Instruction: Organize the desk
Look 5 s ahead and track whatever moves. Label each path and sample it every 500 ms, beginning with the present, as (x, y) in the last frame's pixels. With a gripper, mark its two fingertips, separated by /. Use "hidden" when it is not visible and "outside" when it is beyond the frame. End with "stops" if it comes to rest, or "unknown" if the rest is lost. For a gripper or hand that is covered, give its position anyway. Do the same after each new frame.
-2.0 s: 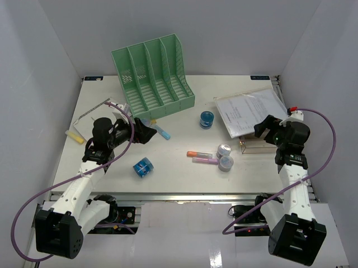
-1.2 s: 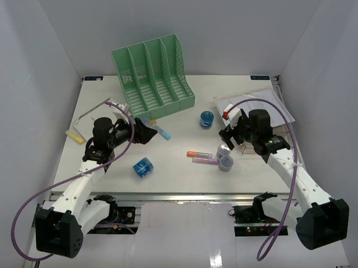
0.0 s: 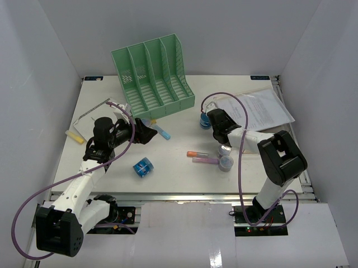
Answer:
translucent document pouch: (253, 112) (252, 112) (225, 71) (206, 49) (195, 50) (191, 52) (190, 52) (188, 47) (189, 54) (185, 62) (176, 63)
robot's right gripper: (229, 127)/(234, 122) (235, 115)/(236, 115) (237, 75)/(237, 75) (222, 50)/(222, 50) (207, 49)/(207, 49) (202, 55)/(203, 54) (199, 56)/(199, 56) (197, 46)/(197, 46) (196, 54)/(196, 54) (195, 63)/(196, 63) (186, 65)/(202, 60)

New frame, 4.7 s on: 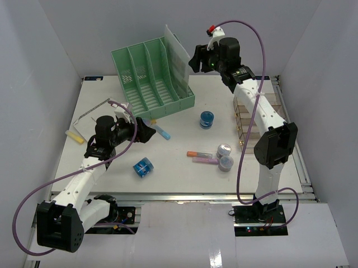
white spiral notebook: (100, 122) (100, 122) (100, 122) (100, 122) (99, 119) (98, 117) (97, 116) (97, 115) stops
robot's left gripper: (142, 127)/(155, 130) (134, 126)/(149, 126) (111, 124)/(128, 128) (108, 130)/(121, 135) (103, 124)/(115, 130) (100, 125)/(114, 132) (98, 125)/(110, 132) (98, 125)/(104, 129) (101, 128)/(103, 129) (101, 114)/(102, 114) (102, 110)/(103, 111)
robot's right gripper: (189, 63)/(201, 60) (190, 91)/(201, 80) (205, 155)/(203, 134) stops

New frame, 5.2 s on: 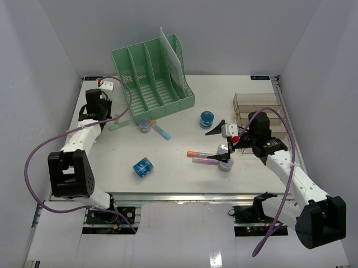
white spiral notebook: (97, 114) (97, 115) (98, 120) (101, 127) (103, 129) (105, 132) (109, 134) (110, 135) (108, 105) (121, 80) (156, 62)
robot's left gripper: (103, 110)/(105, 110) (106, 114)/(107, 114) (105, 117)/(106, 117) (108, 125)/(109, 125) (112, 130)/(113, 130) (114, 134)/(115, 134) (113, 136)/(120, 136) (106, 130)/(118, 130) (91, 115)/(105, 114) (90, 115)/(105, 113) (96, 121)/(111, 120)
robot's right gripper: (206, 156)/(205, 135) (205, 156)/(204, 136) (163, 121)/(168, 111) (124, 111)/(134, 108) (117, 111)/(126, 111) (113, 123)/(118, 124) (115, 123)/(115, 124) (115, 123)/(115, 123) (109, 107)/(109, 107) (150, 49)/(151, 49) (171, 52)/(172, 52)

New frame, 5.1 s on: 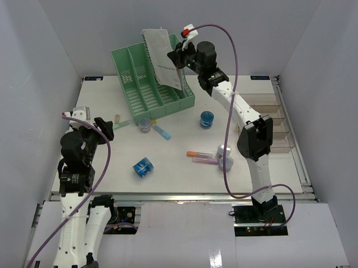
white spiral notebook: (163, 59) (162, 59) (161, 59) (161, 59) (161, 61) (158, 65) (158, 68) (162, 72) (169, 76) stops
robot's left gripper: (97, 122)/(111, 121) (98, 124)/(112, 123) (99, 124)/(113, 123) (100, 124)/(114, 123) (100, 124)/(114, 123) (100, 125)/(114, 123) (101, 125)/(115, 124) (102, 125)/(116, 124) (111, 126)/(125, 126) (124, 132)/(139, 136) (129, 138)/(142, 144)
robot's right gripper: (168, 54)/(168, 54) (163, 63)/(164, 63) (168, 56)/(169, 56) (172, 49)/(172, 49) (164, 58)/(165, 58) (159, 63)/(160, 63) (160, 65)/(161, 65) (159, 97)/(174, 88) (165, 85)/(181, 71) (198, 123)/(206, 109) (215, 150)/(228, 140)

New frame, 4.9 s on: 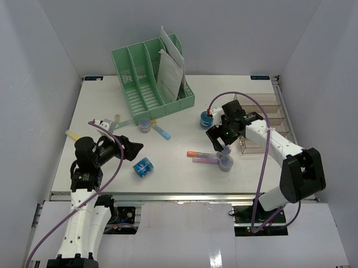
small clear jar: (224, 151) (225, 150) (229, 135) (255, 102) hidden hidden hidden (269, 101) stops
robot's right gripper: (215, 150)/(227, 139) (218, 152)/(228, 146) (221, 129)/(231, 123) (248, 100)/(261, 100) (251, 98)/(262, 99) (267, 94)/(279, 98) (268, 95)/(279, 98) (263, 96)/(280, 100) (224, 136)/(231, 123) (222, 170)/(219, 153) (225, 172)/(223, 158)

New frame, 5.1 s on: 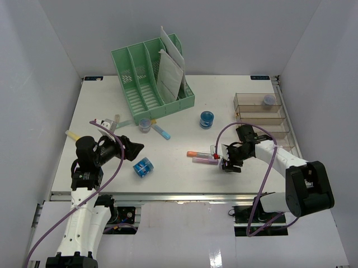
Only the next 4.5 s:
small clear jar: (226, 164) (235, 130) hidden hidden hidden (257, 100) stops
robot's left gripper: (130, 139)/(143, 144) (130, 139)/(143, 144) (130, 138)/(143, 144) (130, 139)/(143, 144) (129, 139)/(143, 144) (126, 138)/(141, 142) (130, 136)/(141, 134) (136, 129)/(151, 128) (138, 124)/(152, 123) (138, 124)/(149, 123)
robot's right gripper: (225, 171)/(224, 158) (230, 133)/(238, 123) (251, 107)/(263, 109) (257, 94)/(269, 98) (254, 94)/(265, 97) (253, 93)/(269, 96) (226, 108)/(237, 99) (217, 135)/(224, 122) stops

